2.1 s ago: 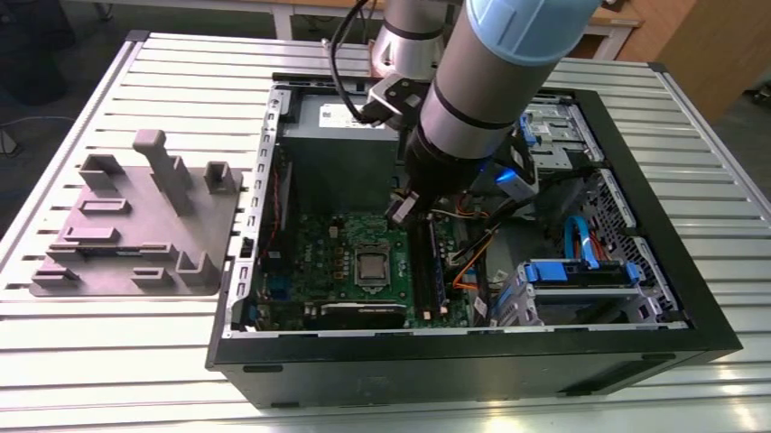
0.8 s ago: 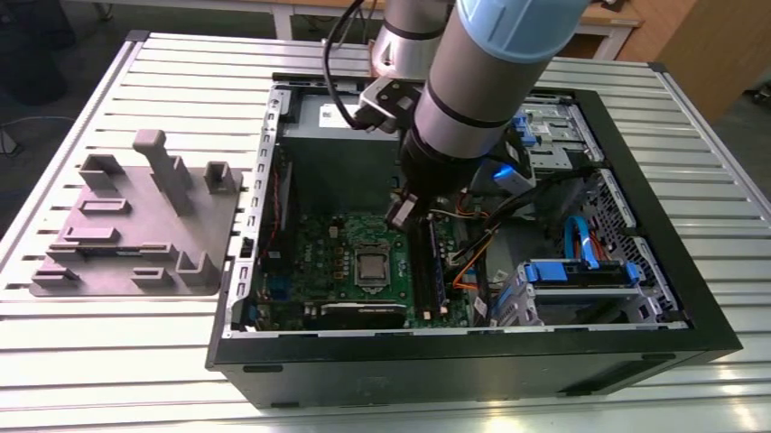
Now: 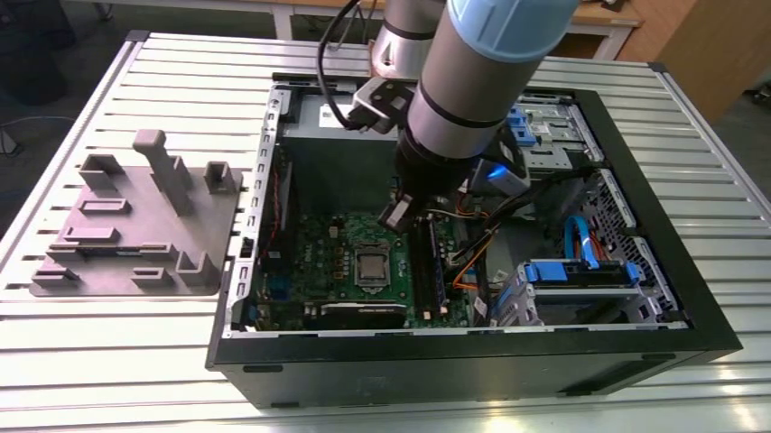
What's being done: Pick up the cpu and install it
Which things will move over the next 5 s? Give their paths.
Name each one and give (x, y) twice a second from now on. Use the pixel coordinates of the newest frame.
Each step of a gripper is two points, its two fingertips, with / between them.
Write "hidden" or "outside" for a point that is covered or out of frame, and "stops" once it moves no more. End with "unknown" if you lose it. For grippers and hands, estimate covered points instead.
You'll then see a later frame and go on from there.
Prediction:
gripper: (405, 230)/(405, 230) (403, 230)/(403, 231) (403, 232)/(403, 233) (404, 236)/(404, 236) (405, 237)/(405, 237) (405, 238)/(405, 238) (405, 238)/(405, 238) (404, 239)/(404, 239) stops

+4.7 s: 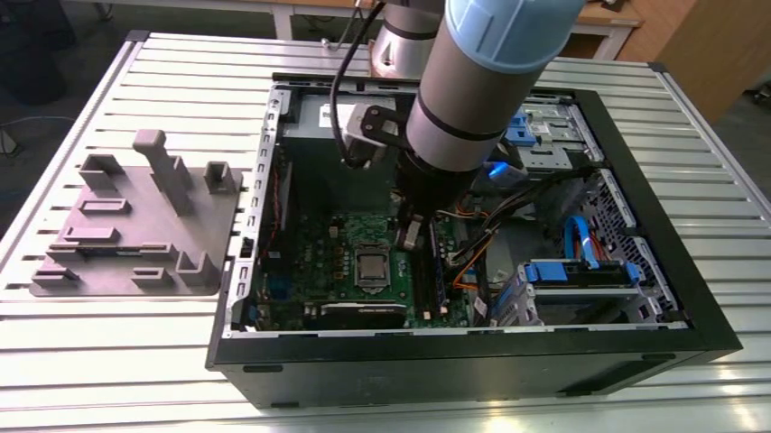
gripper: (404, 244)/(404, 245) (405, 246)/(405, 246) (405, 248)/(405, 249) (405, 250)/(405, 251) (404, 253)/(404, 254) (402, 254)/(402, 254) (402, 256)/(402, 256) (401, 258)/(401, 258) (401, 262)/(401, 263) (401, 266)/(401, 266) (401, 270)/(401, 270)

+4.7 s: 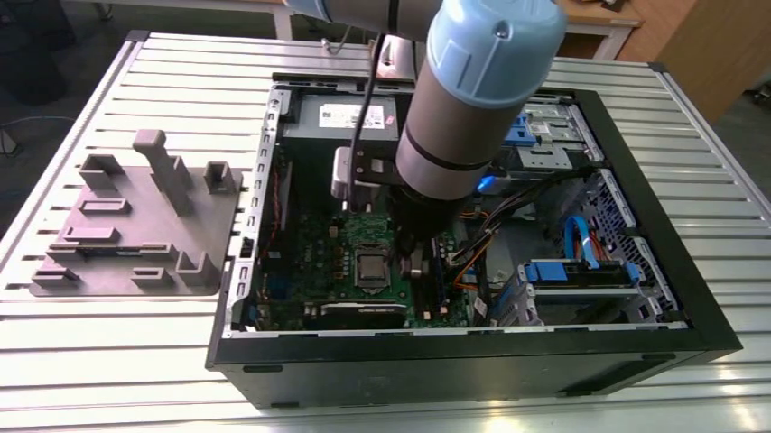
gripper: (401, 267)/(401, 268) (401, 271)/(401, 272) (400, 275)/(400, 276) (400, 279)/(400, 279) (399, 282)/(399, 283) stops

